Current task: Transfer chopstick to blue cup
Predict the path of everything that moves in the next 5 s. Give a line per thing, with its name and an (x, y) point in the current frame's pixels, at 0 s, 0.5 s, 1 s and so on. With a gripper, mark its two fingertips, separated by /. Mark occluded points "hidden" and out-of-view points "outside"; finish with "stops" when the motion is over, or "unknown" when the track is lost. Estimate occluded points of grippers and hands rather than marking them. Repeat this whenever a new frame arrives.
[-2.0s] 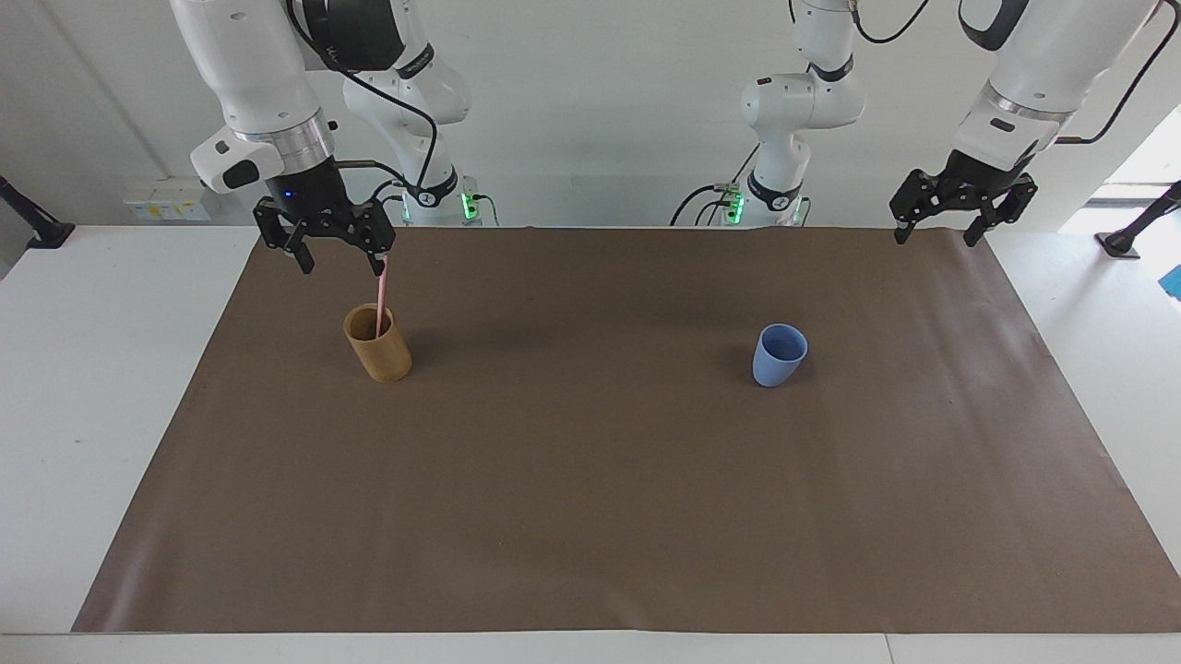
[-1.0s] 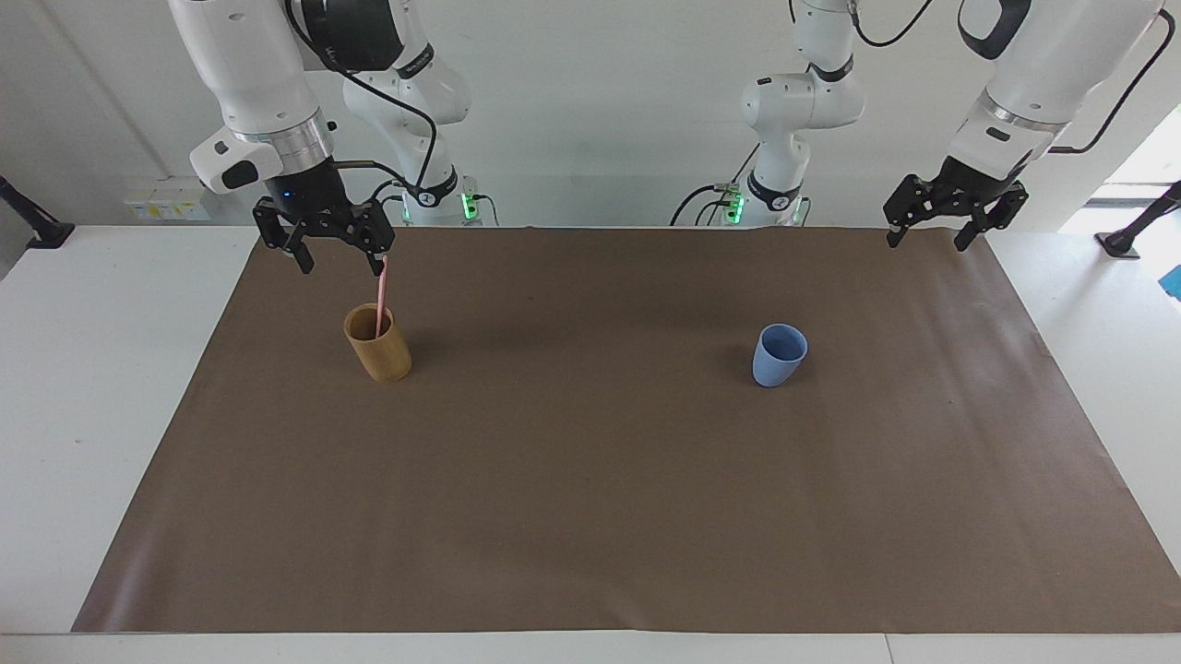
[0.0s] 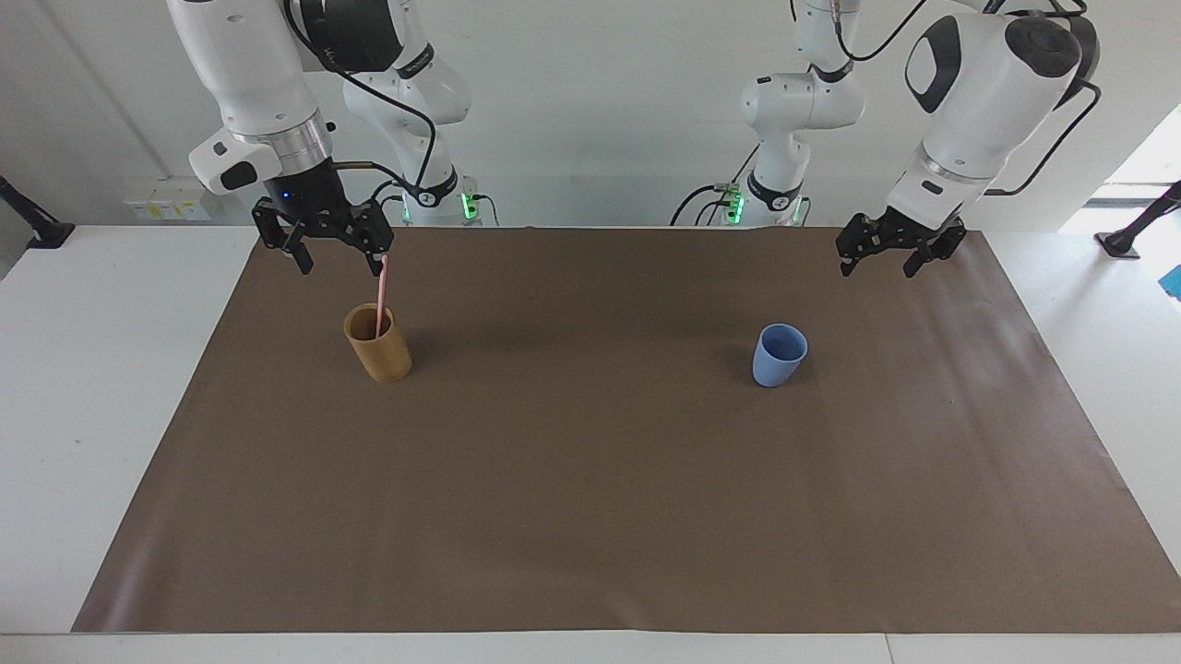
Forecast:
blue cup: (779, 356) (779, 356) (779, 356) (777, 356) (764, 354) (716, 345) (644, 334) (623, 335) (616, 340) (616, 341) (622, 348)
robot's left gripper: (849, 271)/(908, 272) (817, 309)/(871, 309) (793, 347)/(841, 345) (779, 354)/(803, 353) (794, 358)/(796, 358) (734, 343)/(736, 344) (660, 337)/(662, 337) (639, 335)/(642, 336) (634, 341)/(636, 341) (634, 342)/(637, 342) (625, 344)/(650, 345)
robot's right gripper: (311, 269)/(376, 271) (311, 269)/(376, 271) (308, 269)/(373, 271) (303, 269)/(368, 272) (318, 274)/(379, 278) (327, 272)/(382, 277) (347, 264)/(399, 270) (355, 264)/(401, 268) (367, 267)/(400, 270) (372, 277)/(389, 278) (375, 276)/(389, 277)

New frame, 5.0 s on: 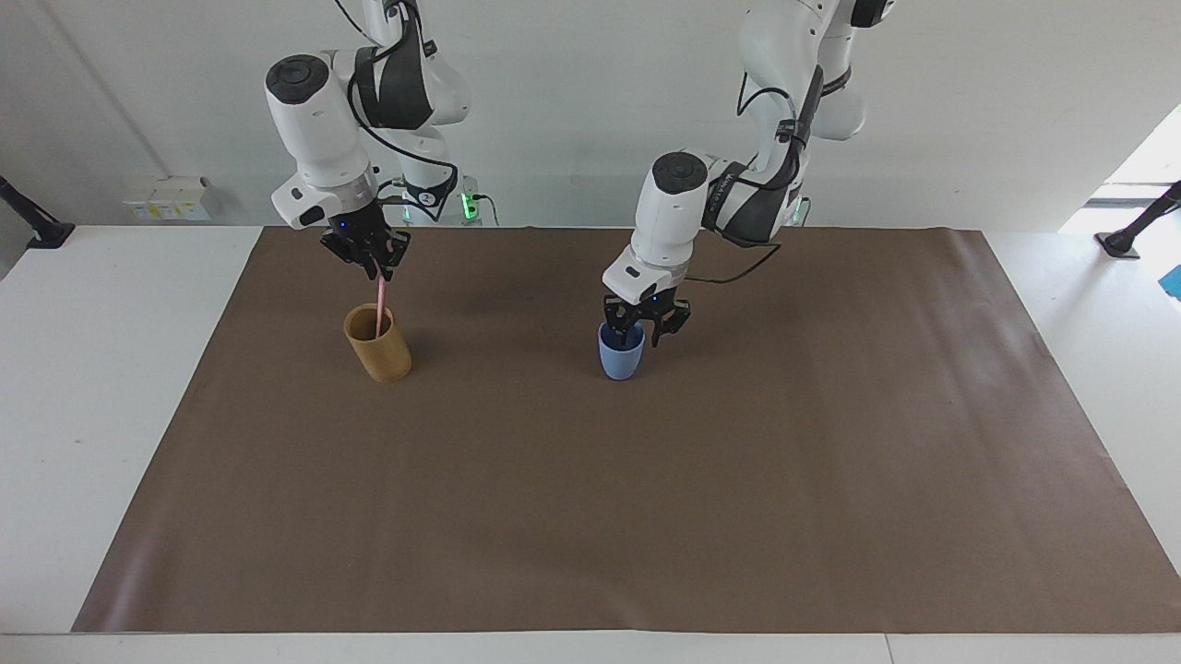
pink chopstick: (380, 310) (387, 315) (373, 312) (367, 288) (365, 277) (415, 263) (537, 258) (614, 274) (625, 289) (615, 311) (613, 329)
robot's left gripper: (624, 344)/(651, 345) (639, 343)/(690, 343) (760, 327)/(815, 325) (858, 314)/(916, 315) (893, 273)/(956, 276) (898, 258)/(962, 261) (906, 230)/(972, 232) stops
robot's right gripper: (375, 276)/(389, 277) (389, 271)/(395, 272) (373, 266)/(378, 266) (367, 233)/(373, 234) (362, 222)/(367, 224) (421, 206)/(425, 209) (547, 203)/(550, 207) (623, 225)/(626, 229) (634, 239)/(637, 243) (623, 260)/(626, 263) (612, 276)/(617, 281)

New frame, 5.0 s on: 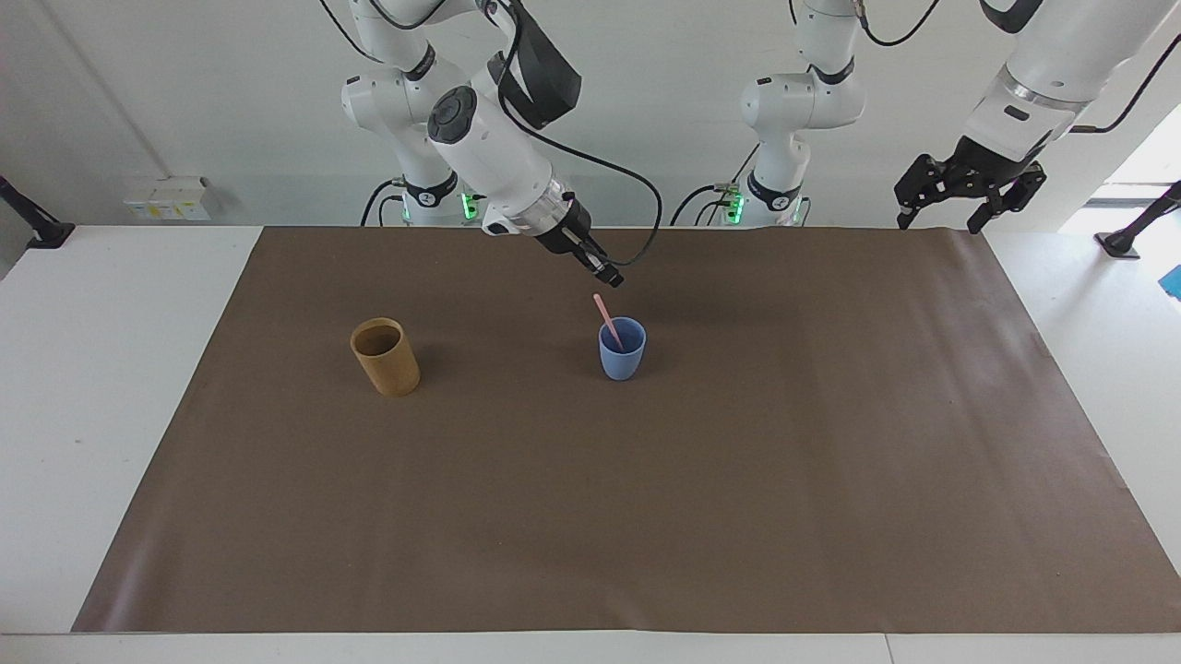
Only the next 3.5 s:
robot's right gripper: (612, 275)/(618, 282) (563, 287)/(586, 307) (444, 274)/(480, 296) (410, 280)/(459, 295) (385, 283)/(441, 290) (341, 274)/(403, 281) (303, 256)/(366, 263) (298, 257)/(359, 265)

